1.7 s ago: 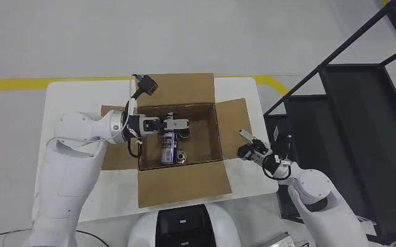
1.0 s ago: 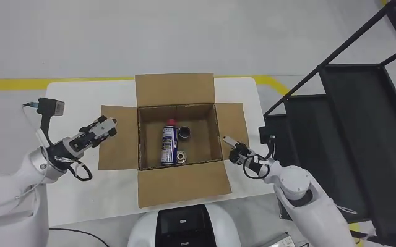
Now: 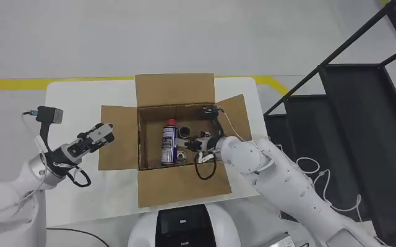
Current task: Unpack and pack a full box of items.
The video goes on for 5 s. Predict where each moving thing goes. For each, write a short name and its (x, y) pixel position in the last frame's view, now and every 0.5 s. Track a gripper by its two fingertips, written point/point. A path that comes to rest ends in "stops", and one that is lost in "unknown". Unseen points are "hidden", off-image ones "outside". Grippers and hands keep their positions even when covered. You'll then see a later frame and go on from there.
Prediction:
hollow metal cylinder: (184, 132) (184, 132) (184, 132) (184, 132) (184, 132) (184, 132) (184, 132) (182, 128) (209, 119) (240, 109) (249, 106)
robot's left gripper: (113, 128)/(110, 127) (113, 128)/(110, 127) (113, 128)/(110, 127) (113, 128)/(110, 127) (113, 128)/(110, 127) (113, 128)/(110, 127) (113, 128)/(110, 127) (113, 128)/(110, 127) (113, 128)/(110, 127) (113, 128)/(110, 127) (82, 133)/(81, 129)
robot's right gripper: (173, 142)/(202, 139) (166, 146)/(196, 135) (166, 147)/(196, 136) (169, 143)/(199, 132) (173, 136)/(199, 130) (176, 135)/(196, 130) (179, 134)/(191, 131) (174, 133)/(187, 128) (190, 129)/(203, 122) (241, 108)/(253, 106) (245, 107)/(257, 106)

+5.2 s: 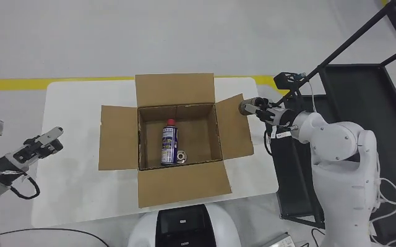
cardboard box: (178, 137) (178, 137) (178, 137) (178, 137) (177, 137) (173, 136) (151, 138) stops
blue spray can with red cap: (170, 143) (170, 143) (170, 143) (170, 143) (169, 143) (165, 143) (145, 143) stops
round silver flange: (180, 157) (180, 157) (180, 157) (180, 157) (179, 157) (177, 157) (158, 157) stops
robot's left gripper: (61, 137)/(60, 130) (82, 142)/(78, 134) (82, 142)/(79, 134) (99, 137)/(101, 130) (112, 132)/(113, 128) (112, 129)/(112, 129) (83, 134)/(83, 134) (72, 135)/(65, 128) (50, 128)/(39, 117) (43, 117)/(20, 110) (42, 117)/(20, 110)

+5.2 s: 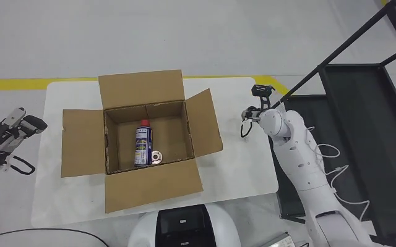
robot's right gripper: (243, 113)/(255, 114) (239, 110)/(251, 112) (240, 110)/(251, 113) (235, 102)/(258, 109) (234, 67)/(266, 73) (175, 107)/(205, 88) (159, 125)/(189, 108) (154, 128)/(184, 111) (128, 139)/(164, 128) stops

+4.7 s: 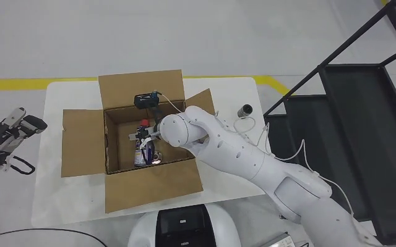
blue spray can with red cap: (144, 143) (144, 143) (144, 143) (144, 143) (144, 143) (144, 143) (144, 143) (144, 143) (144, 143) (144, 143) (136, 140)
robot's right gripper: (128, 138)/(164, 128) (128, 138)/(164, 128) (128, 138)/(164, 128) (128, 138)/(164, 128) (127, 143)/(162, 133) (123, 141)/(159, 137) (124, 145)/(160, 141) (122, 148)/(158, 146) (122, 146)/(157, 145) (130, 146)/(155, 146) (125, 143)/(143, 142)

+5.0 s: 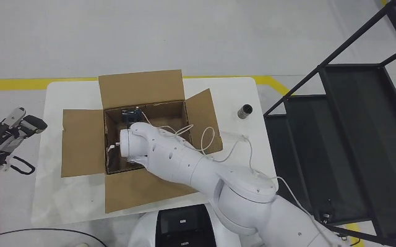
blue spray can with red cap: (136, 140) (132, 132) (136, 128) (147, 123) (154, 123) (178, 110) (221, 95) (260, 105) (263, 106) (280, 108) (282, 123)
robot's right gripper: (125, 143)/(143, 142) (122, 136)/(140, 135) (125, 135)/(143, 135) (136, 122)/(153, 125) (144, 126)/(159, 129) (146, 125)/(161, 127) (223, 85)/(225, 95) (259, 100)/(255, 110) (259, 100)/(255, 110) (279, 107)/(275, 111) (275, 125)/(277, 123)

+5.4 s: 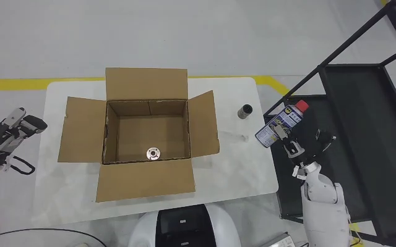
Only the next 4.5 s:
blue spray can with red cap: (281, 125) (276, 128) (272, 132) (267, 135) (265, 134) (265, 135) (264, 137) (263, 138) stops
robot's right gripper: (275, 125)/(277, 123) (265, 132)/(271, 128) (258, 137)/(271, 129) (258, 137)/(270, 129) (255, 135)/(271, 129) (257, 133)/(272, 130) (255, 135)/(270, 133) (252, 137)/(269, 135) (247, 142)/(276, 136) (256, 136)/(288, 126)

